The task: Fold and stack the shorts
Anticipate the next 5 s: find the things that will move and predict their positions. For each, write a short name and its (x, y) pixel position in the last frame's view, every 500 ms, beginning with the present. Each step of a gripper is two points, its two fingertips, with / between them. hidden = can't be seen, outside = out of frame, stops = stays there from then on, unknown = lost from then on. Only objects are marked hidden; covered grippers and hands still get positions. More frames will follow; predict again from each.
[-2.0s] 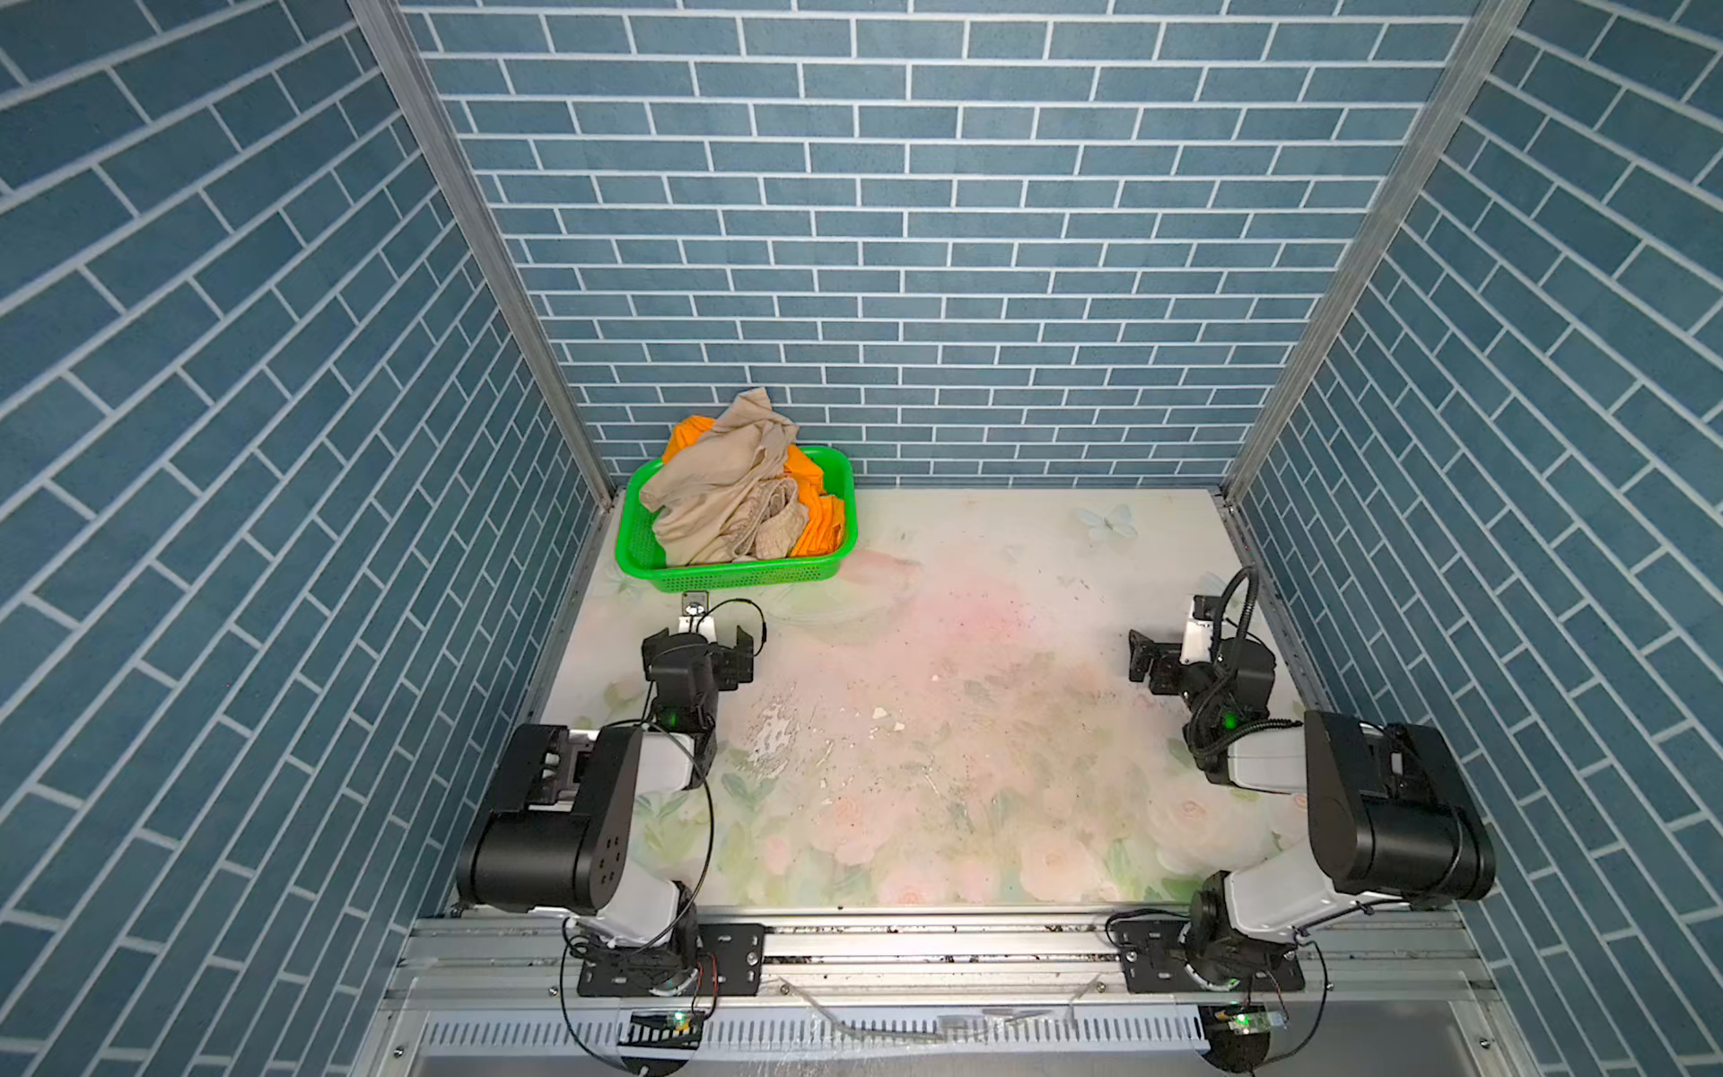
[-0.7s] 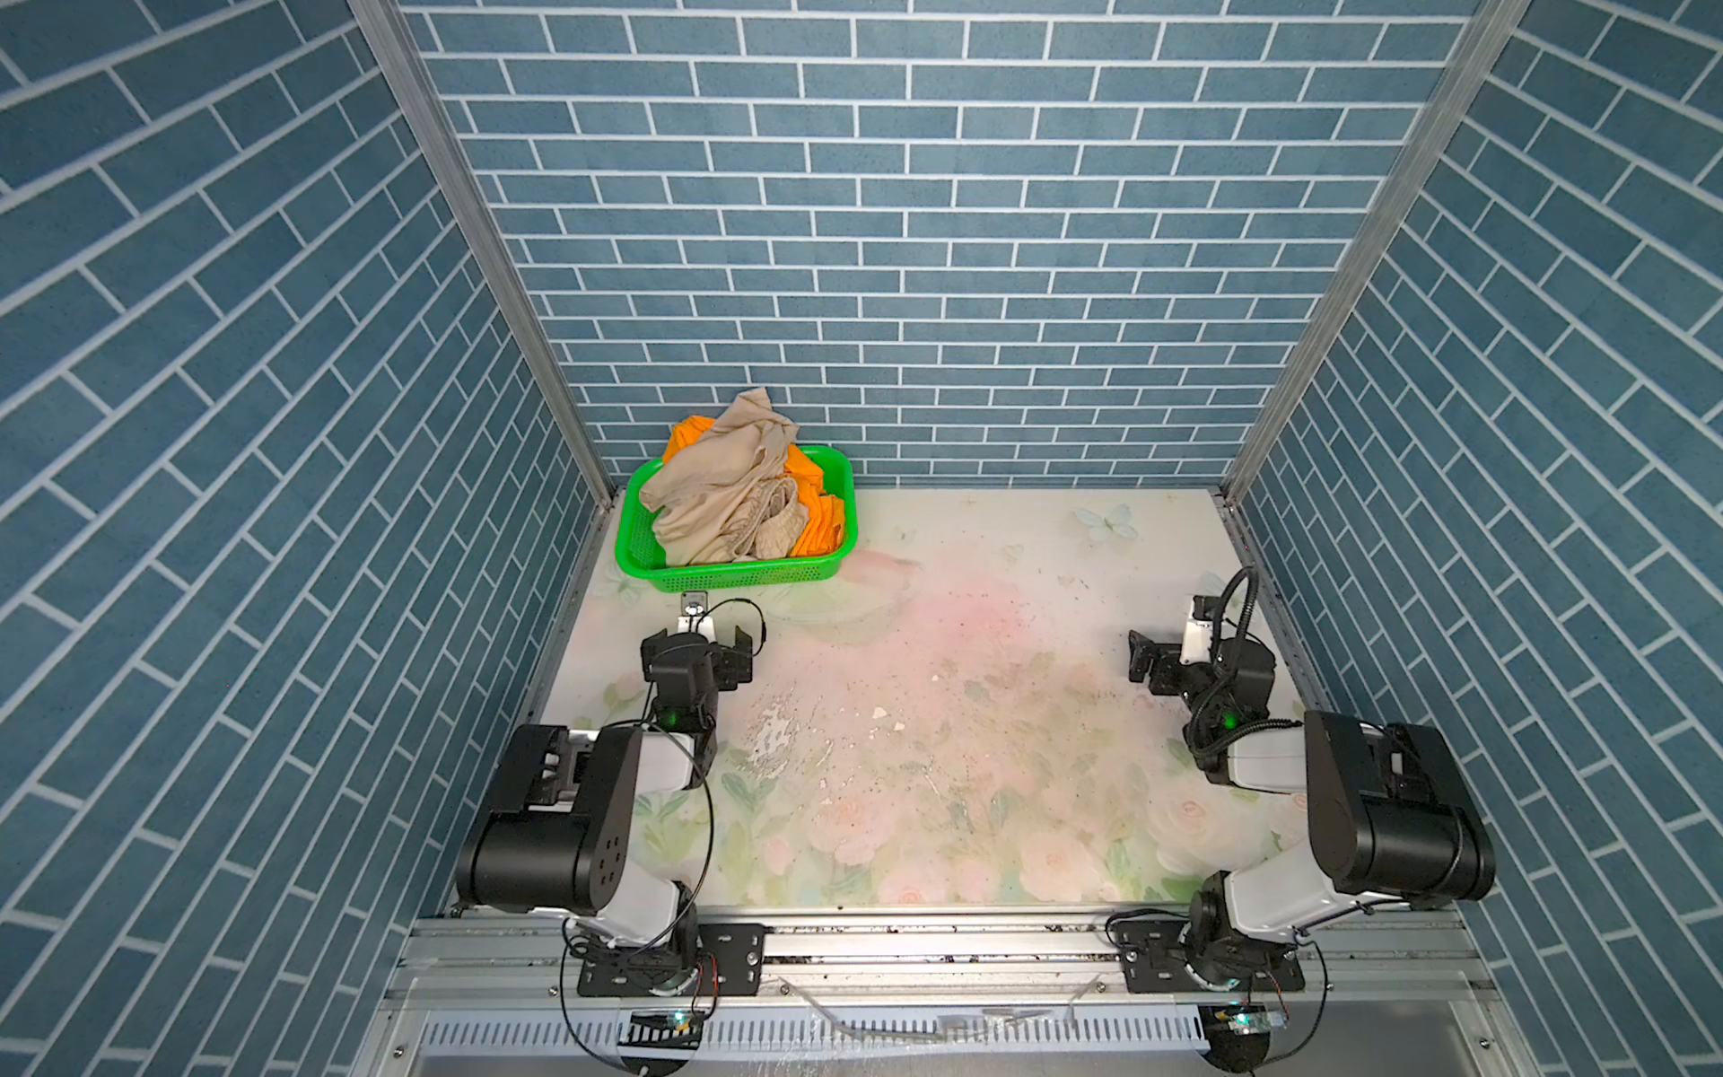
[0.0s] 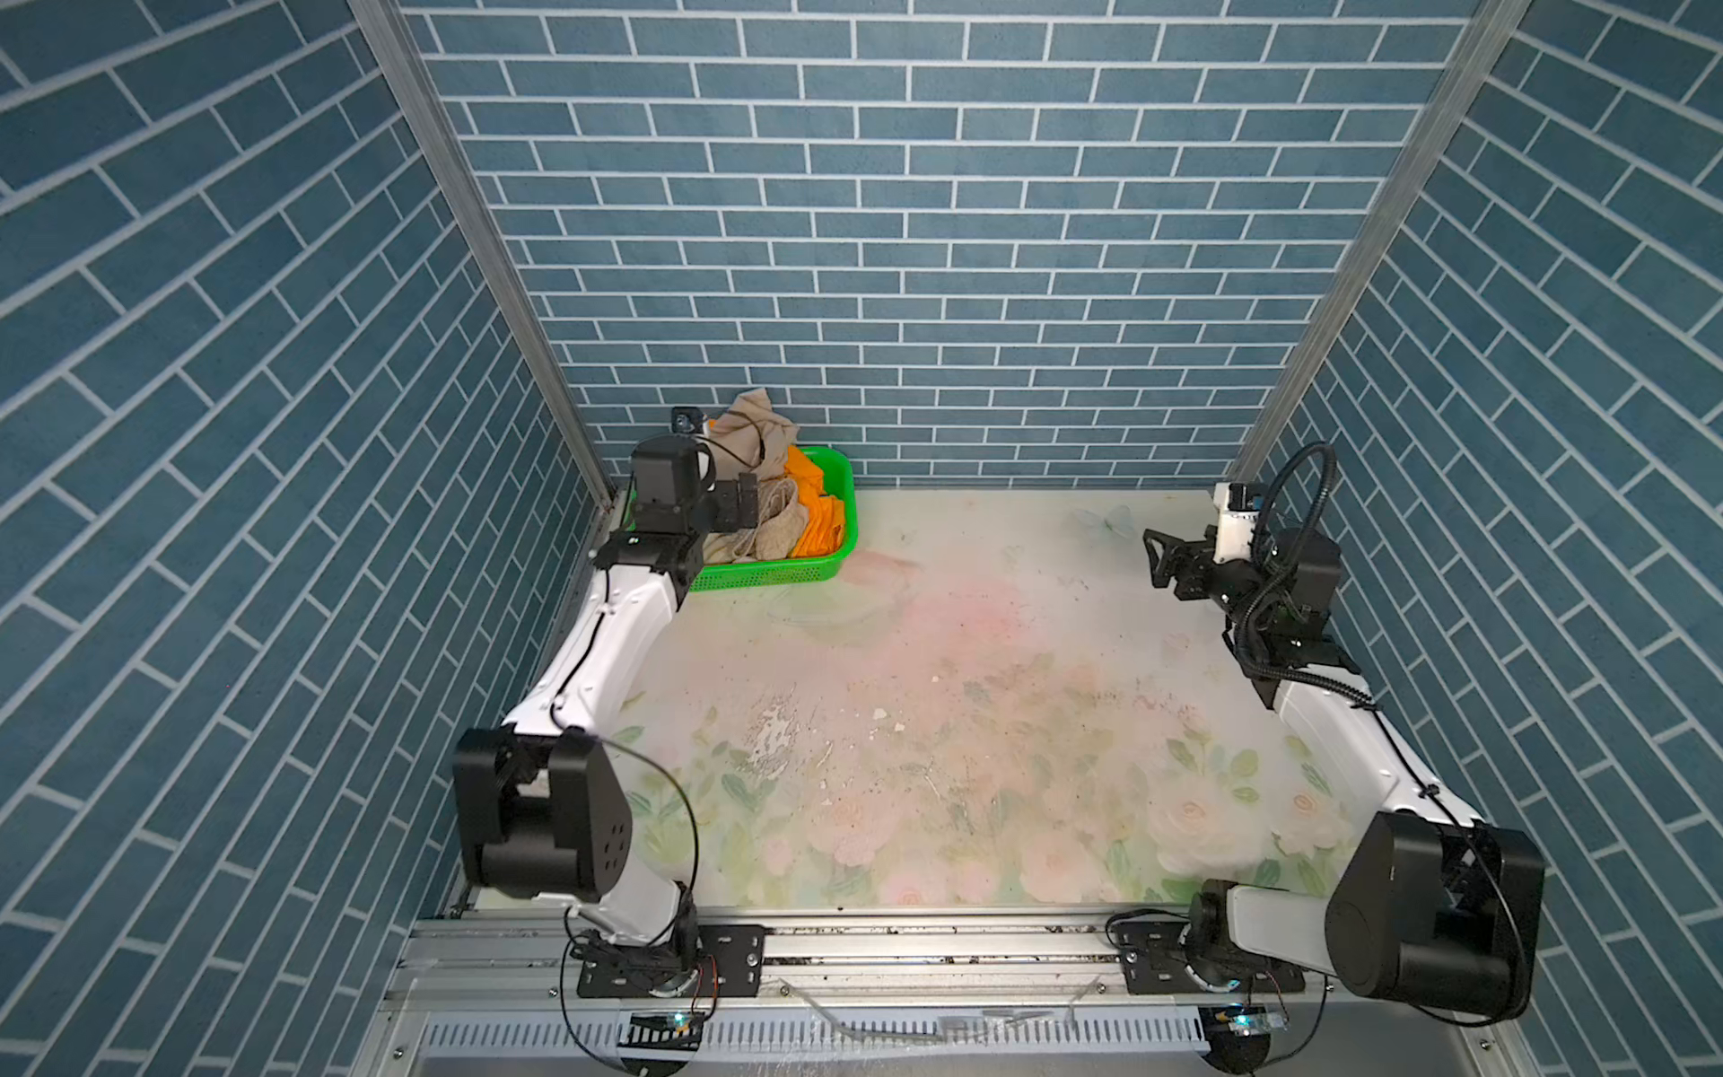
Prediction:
beige drawstring shorts: (727, 487) (727, 487) (743, 487) (832, 476) (918, 607) (929, 622) stops
green plastic basket: (738, 522) (738, 522) (738, 522) (738, 522) (738, 522) (738, 522) (738, 522) (738, 520) (747, 520) (749, 543) (725, 560)
orange shorts: (754, 490) (754, 490) (754, 490) (754, 490) (754, 490) (754, 490) (754, 490) (755, 488) (766, 495) (767, 528) (741, 551)
robot's left gripper: (674, 479)/(746, 480) (726, 480)/(785, 489) (756, 459)/(758, 459) (834, 387)/(836, 388) (946, 518)/(986, 547) (771, 565)/(833, 550) (742, 597)/(790, 557) (740, 587)/(783, 545) (732, 583)/(759, 555) (695, 611)/(719, 593) (599, 616)/(651, 593)
robot's right gripper: (1146, 533)/(1202, 529) (1090, 564)/(1138, 556) (1081, 572)/(1118, 567) (1057, 541)/(1092, 530) (1074, 581)/(1116, 570) (993, 614)/(1035, 599) (981, 619)/(1023, 603) (973, 630)/(1013, 615) (971, 630)/(1011, 616) (1005, 633)/(1046, 623) (1058, 631)/(1105, 628)

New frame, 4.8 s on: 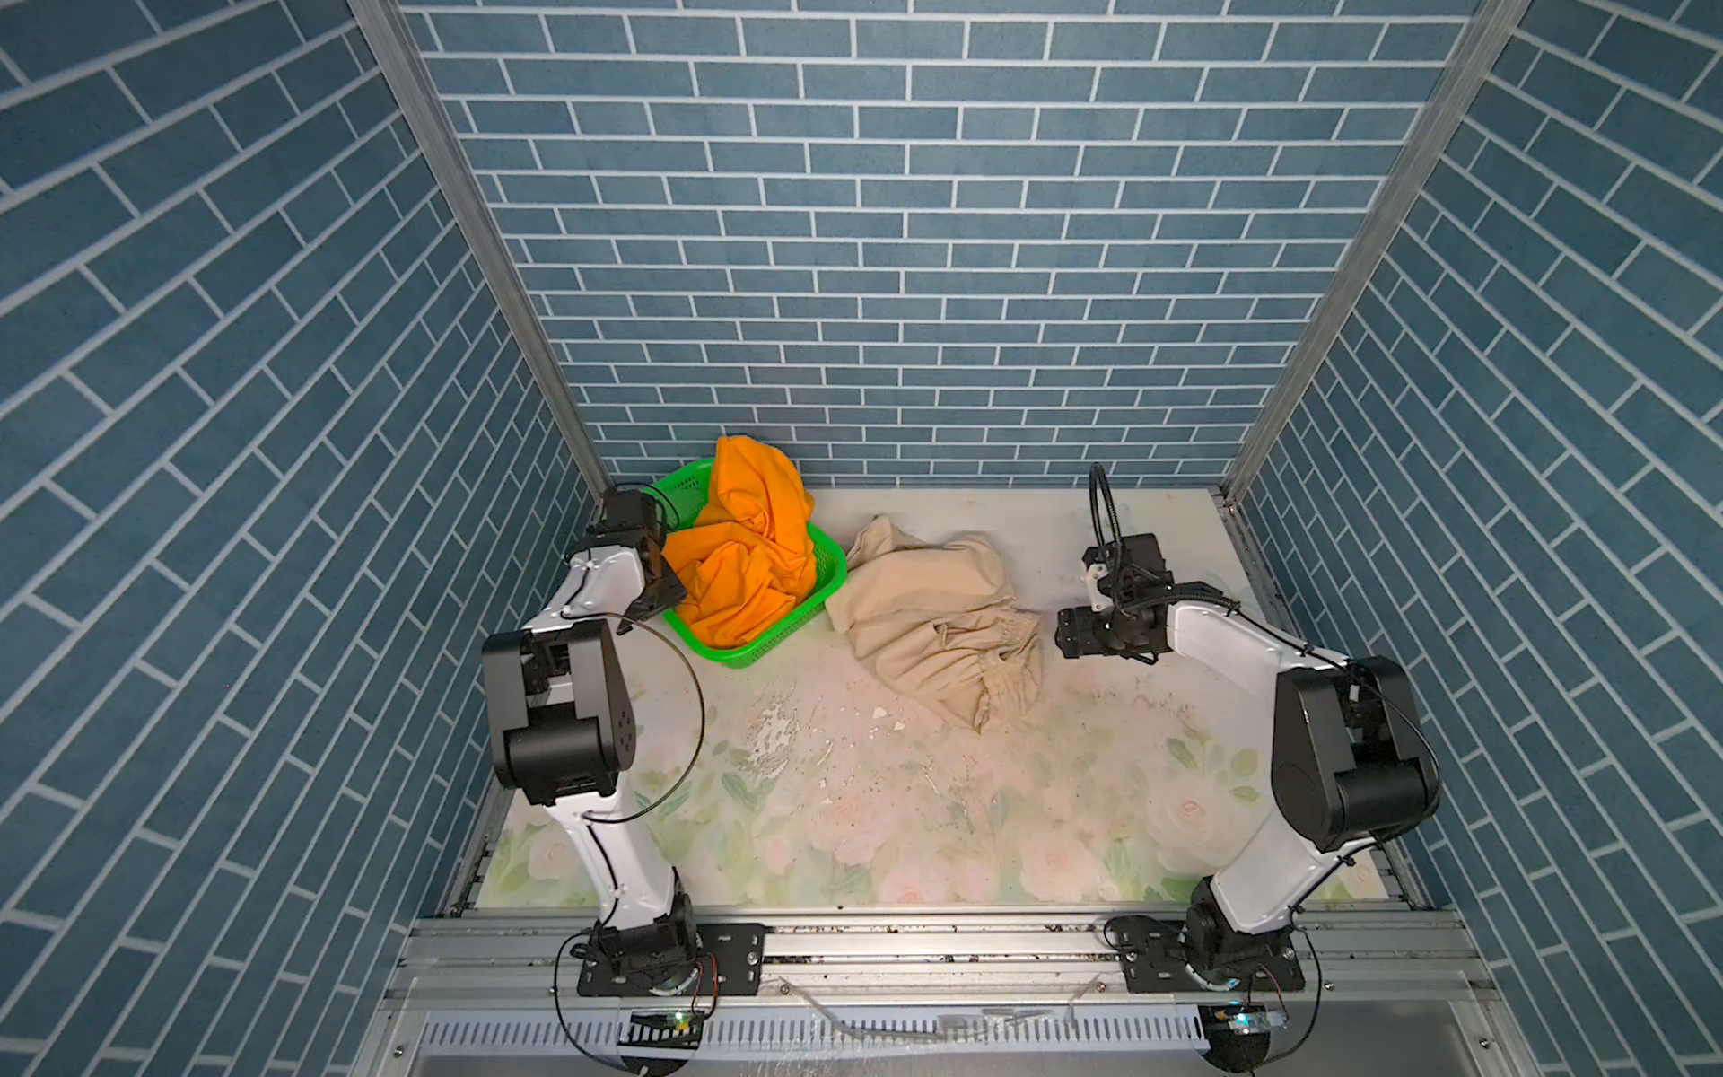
green plastic basket: (730, 557) (718, 563) (713, 565) (713, 565) (708, 573) (693, 582) (674, 591) (655, 600) (662, 590) (682, 569) (694, 555)
orange shorts: (743, 549) (739, 553) (732, 553) (730, 554) (726, 555) (714, 562) (699, 574) (683, 586) (690, 578) (708, 562) (719, 550)
robot's left gripper: (627, 618)/(663, 598) (638, 594)/(702, 569) (789, 574)/(849, 557) (815, 592)/(874, 580) (739, 649)/(805, 640) (659, 699)/(728, 677) (632, 685)/(703, 652) (578, 732)/(640, 683) (618, 705)/(639, 692) (633, 657)/(642, 653) (587, 637)/(637, 627)
robot's right gripper: (1055, 640)/(1102, 637) (1036, 626)/(1081, 619) (1027, 621)/(1071, 614) (1025, 622)/(1068, 615) (1017, 624)/(1060, 617) (1002, 629)/(1044, 620) (977, 626)/(1016, 614) stops

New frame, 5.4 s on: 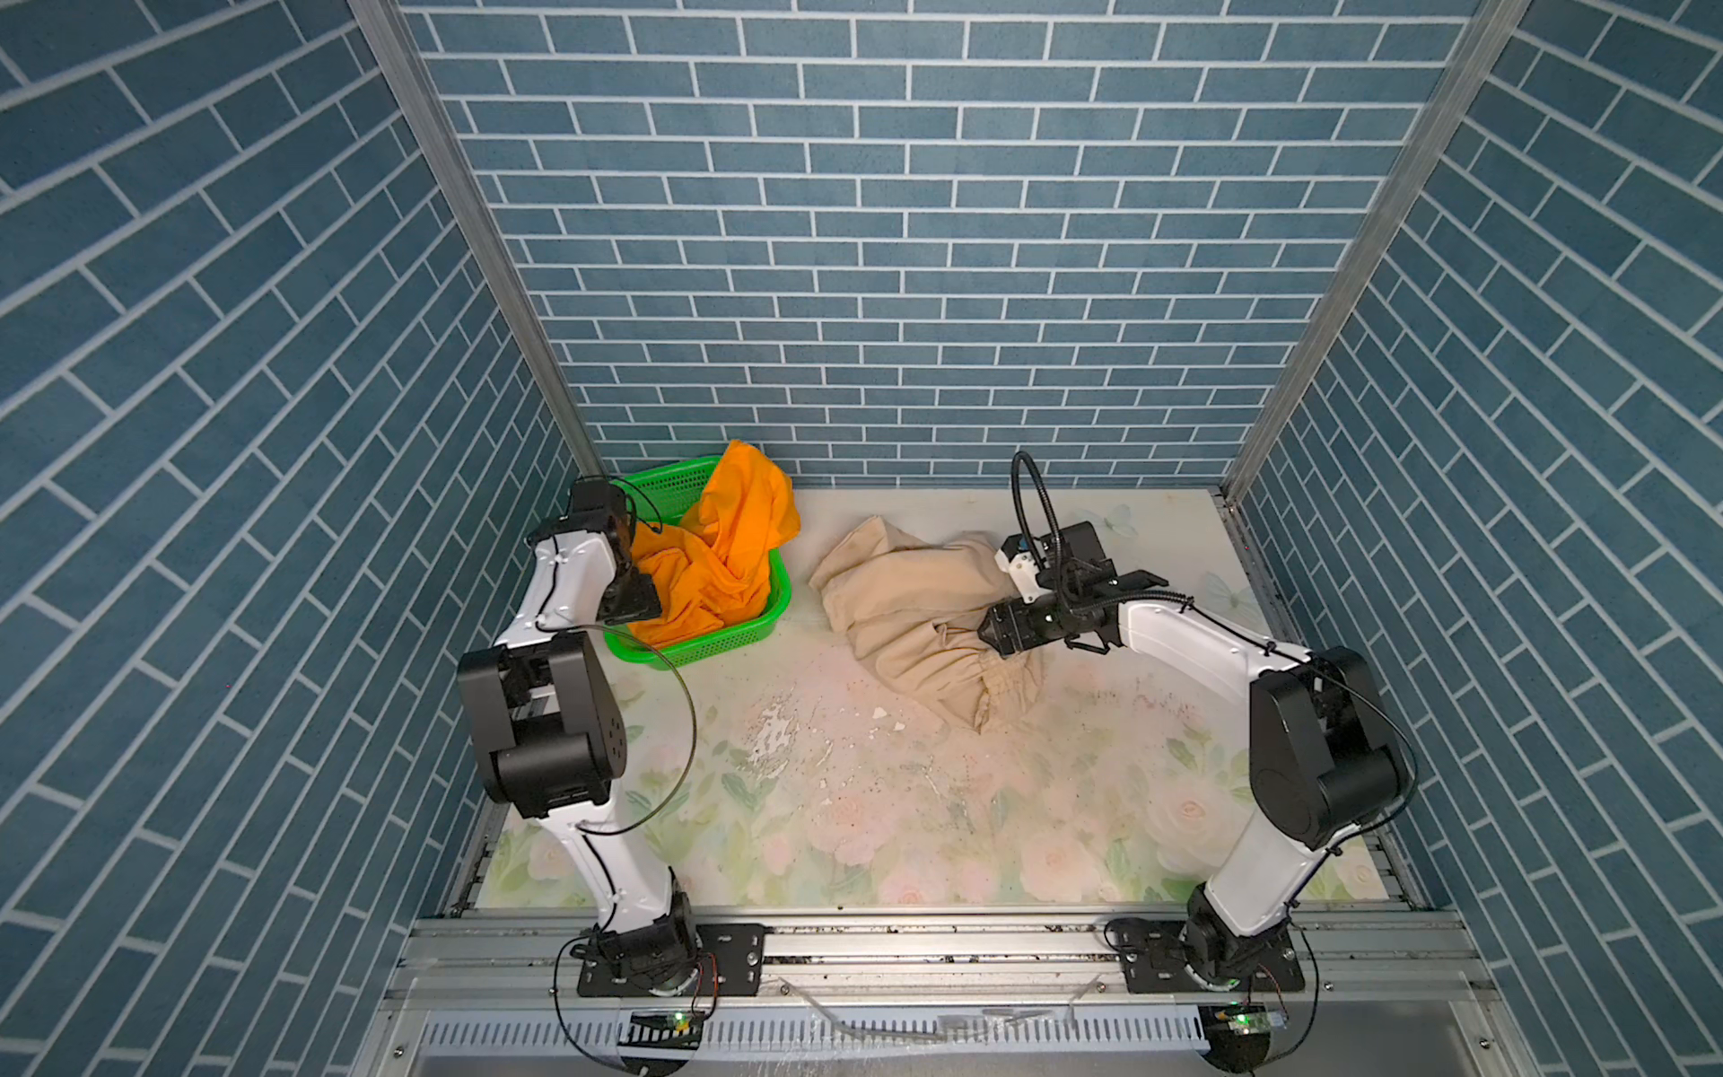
robot's left gripper: (562, 631)/(634, 617) (752, 583)/(817, 578) (727, 604)/(790, 604) (677, 635)/(746, 633) (753, 613)/(827, 615) (842, 667)/(903, 695) (897, 658)/(955, 690) (913, 649)/(939, 665) (932, 661)/(944, 670) (919, 654)/(920, 654) (882, 593)/(883, 594)
robot's right gripper: (982, 633)/(1021, 621) (1014, 633)/(1056, 629) (1020, 631)/(1062, 628) (1012, 637)/(1022, 637) (991, 586)/(993, 585) (940, 615)/(942, 614) (934, 591)/(936, 591) (932, 607)/(934, 607) (937, 610)/(939, 610) (956, 619)/(983, 617) (945, 675)/(975, 660)

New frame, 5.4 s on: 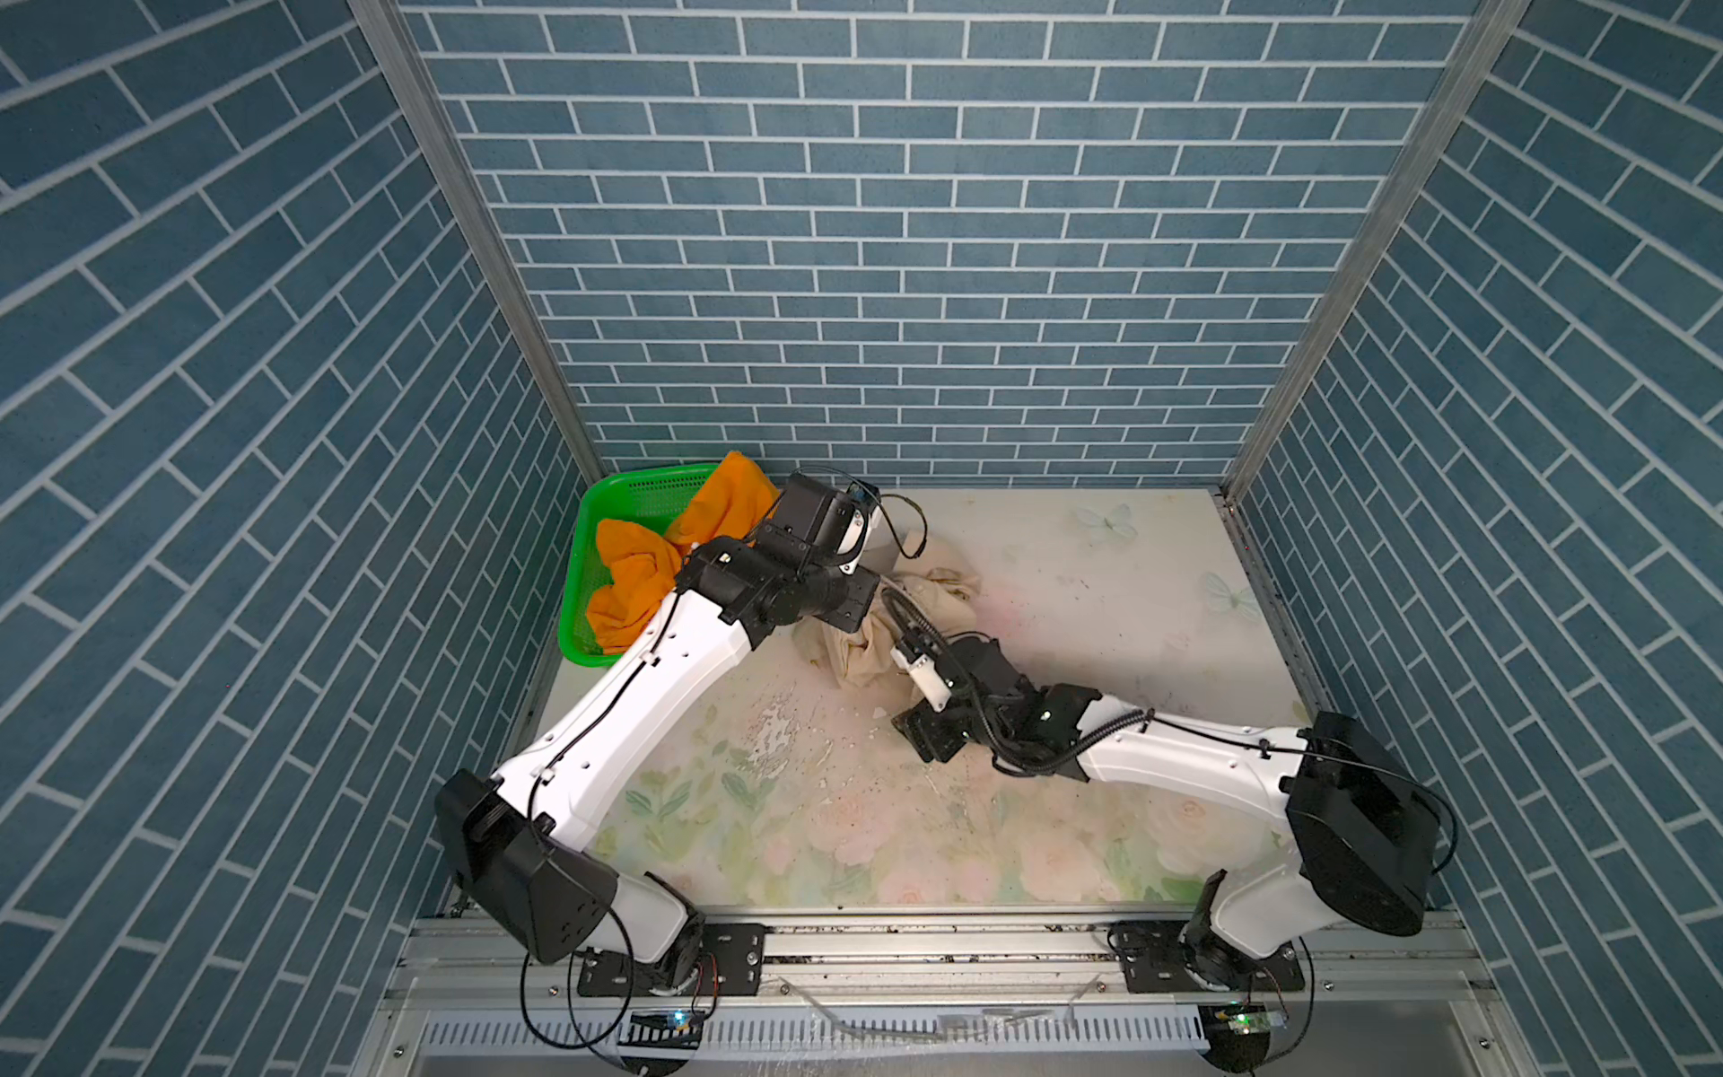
beige drawstring shorts: (891, 617) (896, 614) (901, 604) (921, 600) (957, 622) (976, 632) (971, 637) (977, 642) stops
robot's left gripper: (853, 585)/(855, 586) (844, 578)/(845, 579) (816, 556)/(817, 557) (798, 503)/(800, 504) (776, 486)/(778, 488) (789, 492)/(791, 493) (854, 489)/(856, 490) (788, 480)/(845, 497) (823, 628)/(890, 646) (887, 737)/(946, 776) (930, 766)/(946, 777)
robot's right gripper: (897, 720)/(932, 688) (916, 727)/(945, 690) (974, 637)/(975, 636) (1051, 568)/(1052, 567) (1158, 512)/(1159, 511) (1177, 517)/(1179, 516) (1107, 495)/(1109, 494) (1058, 483)/(1086, 483) (1115, 620)/(1159, 630) (1116, 744)/(1157, 763) (1129, 725)/(1130, 725)

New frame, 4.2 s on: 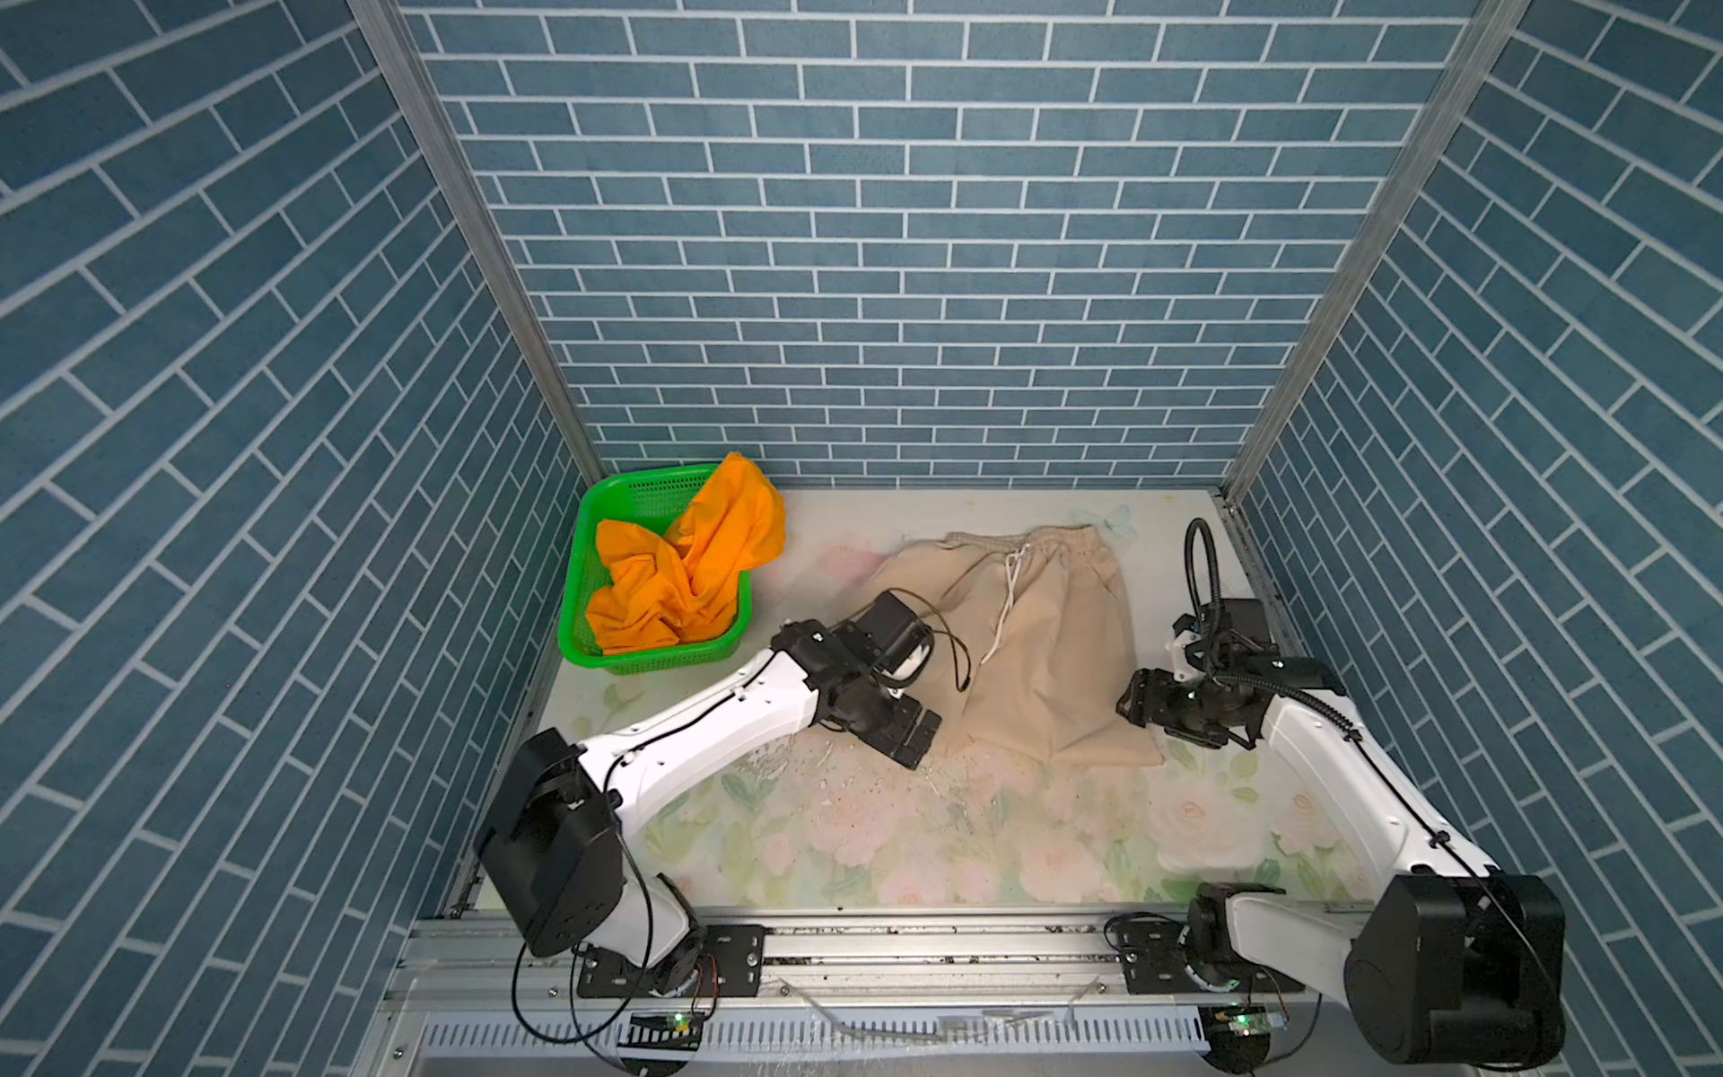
beige drawstring shorts: (985, 649) (985, 649) (985, 649) (985, 649) (988, 649) (1000, 660) (1010, 669) (1013, 668) (1012, 669) (985, 678) (966, 684)
robot's left gripper: (862, 710)/(924, 744) (905, 753)/(950, 785) (942, 768)/(943, 769) (911, 723)/(965, 762) (939, 749)/(940, 750) (1030, 738)/(1078, 772) (909, 531)/(970, 551) (905, 573)/(955, 592) (927, 590)/(929, 591) (827, 588)/(829, 588) (805, 590)/(864, 593)
robot's right gripper: (1119, 707)/(1164, 722) (1128, 746)/(1133, 748) (1131, 709)/(1132, 709) (1135, 703)/(1135, 703) (1139, 696)/(1140, 696) (1162, 613)/(1163, 613) (1174, 623)/(1175, 623) (1202, 617)/(1203, 617) (1160, 631)/(1190, 635) (1117, 685)/(1154, 698) (1120, 715)/(1155, 738)

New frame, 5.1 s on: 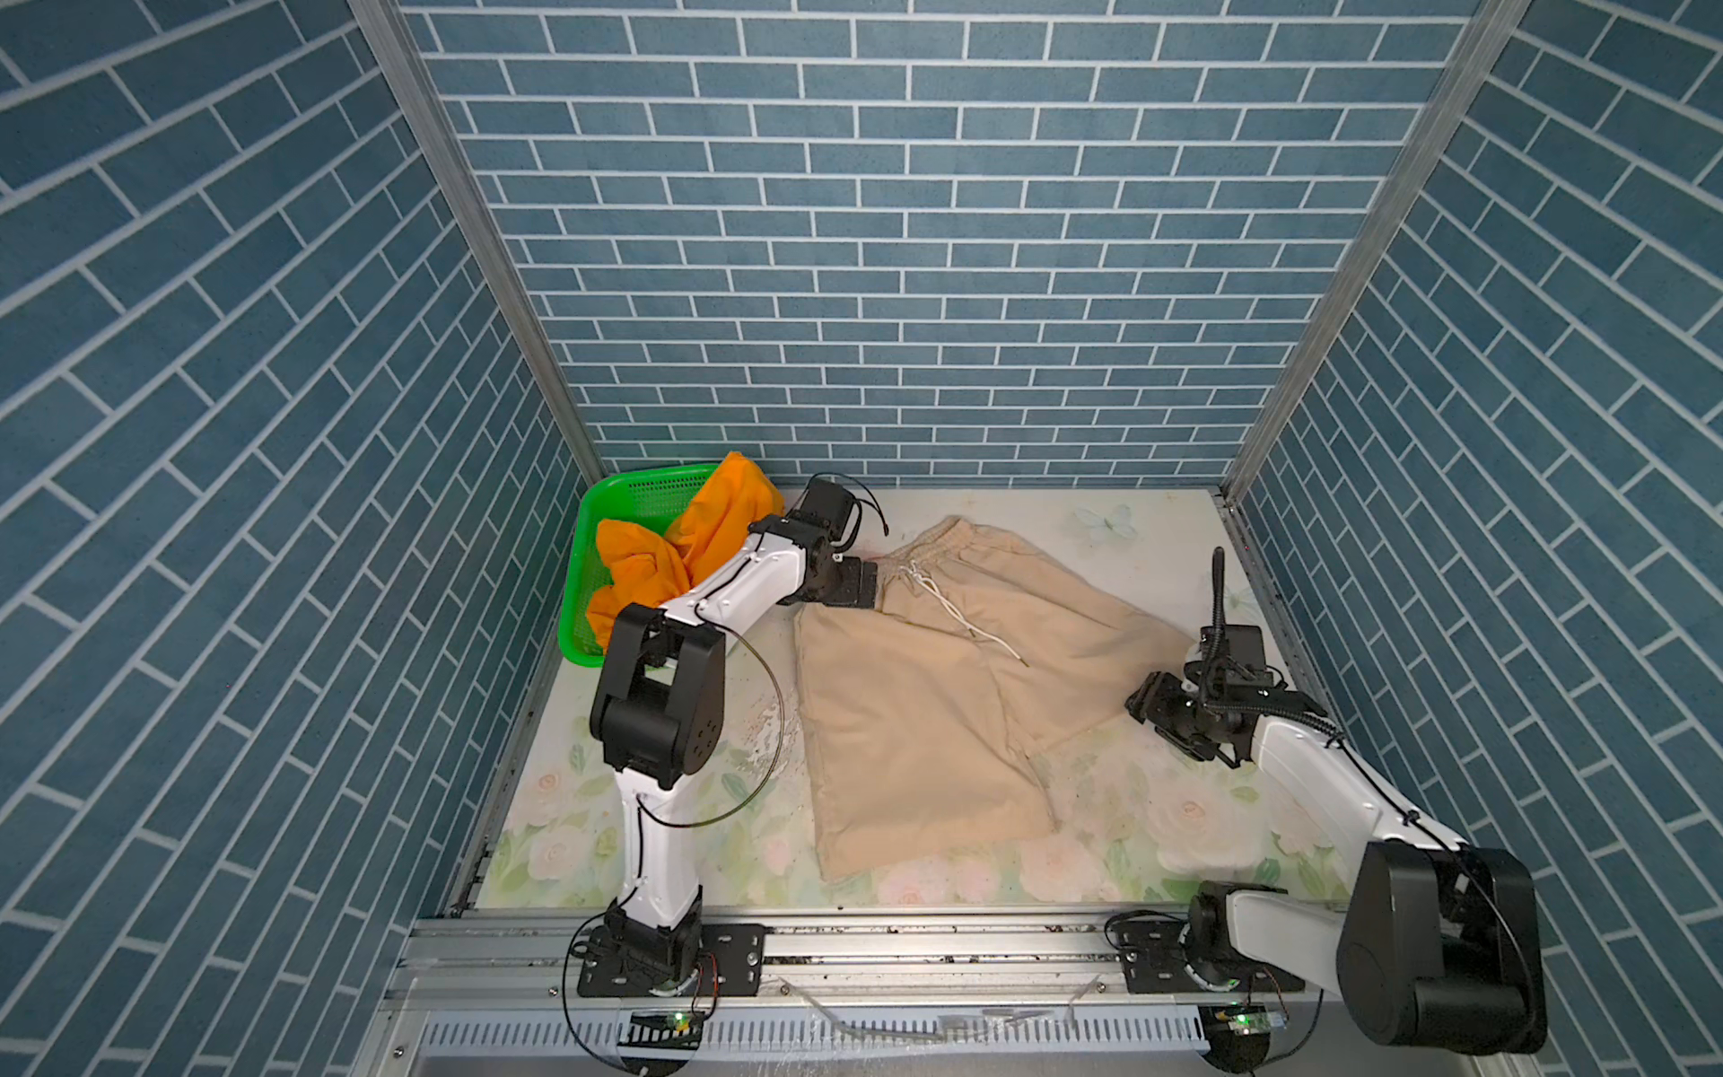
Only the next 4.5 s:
robot's left gripper: (807, 592)/(867, 595) (798, 627)/(861, 627) (791, 687)/(856, 692) (835, 734)/(898, 758) (845, 736)/(906, 761) (857, 748)/(916, 777) (848, 750)/(909, 779) (844, 751)/(905, 781) (844, 755)/(904, 785) (858, 719)/(921, 749)
robot's right gripper: (1128, 703)/(1162, 728) (1132, 685)/(1144, 695) (1125, 614)/(1125, 614) (1036, 607)/(1060, 610) (1070, 586)/(1107, 589) (1061, 726)/(1094, 720) (1040, 676)/(1053, 673) (1048, 643)/(1049, 643) (1082, 693)/(1082, 692) (1056, 694)/(1092, 685)

